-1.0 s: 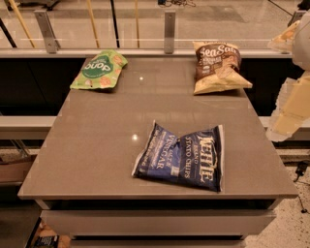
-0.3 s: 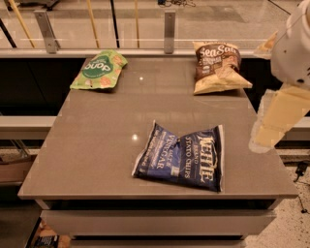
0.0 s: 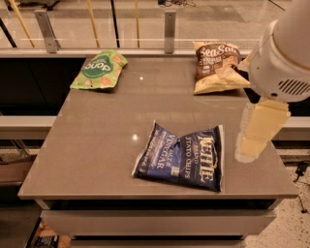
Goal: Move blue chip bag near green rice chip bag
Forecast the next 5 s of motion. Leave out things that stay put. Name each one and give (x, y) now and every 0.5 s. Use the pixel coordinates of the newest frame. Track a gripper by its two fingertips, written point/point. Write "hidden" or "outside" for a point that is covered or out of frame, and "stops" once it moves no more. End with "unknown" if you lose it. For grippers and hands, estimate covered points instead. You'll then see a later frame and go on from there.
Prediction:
blue chip bag: (180, 157) (180, 157) (180, 157) (180, 157) (180, 157) (176, 161) (172, 164) (171, 161) (170, 158) (171, 151) (174, 129)
robot gripper: (245, 159)/(239, 66) (228, 165)/(222, 81) (217, 173)/(209, 96) (209, 183)/(199, 110) (201, 192)/(188, 125) (195, 189)/(188, 139) (190, 186)/(188, 153) (189, 182)/(189, 160) (188, 178)/(189, 168) (190, 170)/(191, 160) (195, 146)/(195, 136)

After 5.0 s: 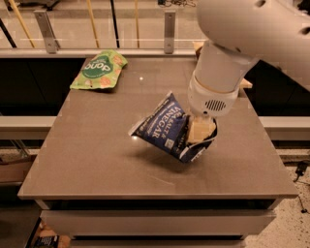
blue chip bag: (174, 129) (172, 103) (166, 81) (159, 64) (150, 54) (141, 58) (132, 62) (128, 65) (127, 67) (136, 67) (139, 70)
robot gripper: (195, 146)/(195, 136) (191, 120)/(192, 110) (184, 97)/(185, 87) (175, 80)/(176, 71) (165, 70)/(167, 62) (155, 73)/(157, 65) (146, 77)/(147, 68) (140, 80)/(141, 72) (139, 82)/(140, 74) (145, 83)/(147, 75) (146, 87)/(148, 74)

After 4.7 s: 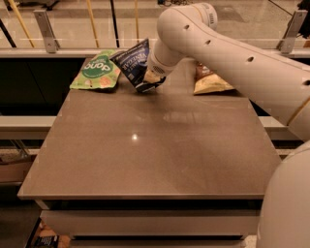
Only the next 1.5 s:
blue chip bag: (139, 67) (139, 72) (140, 77) (140, 80)
robot gripper: (148, 83)/(149, 75) (145, 90)/(147, 73) (142, 97)/(146, 71) (139, 101)/(145, 69)

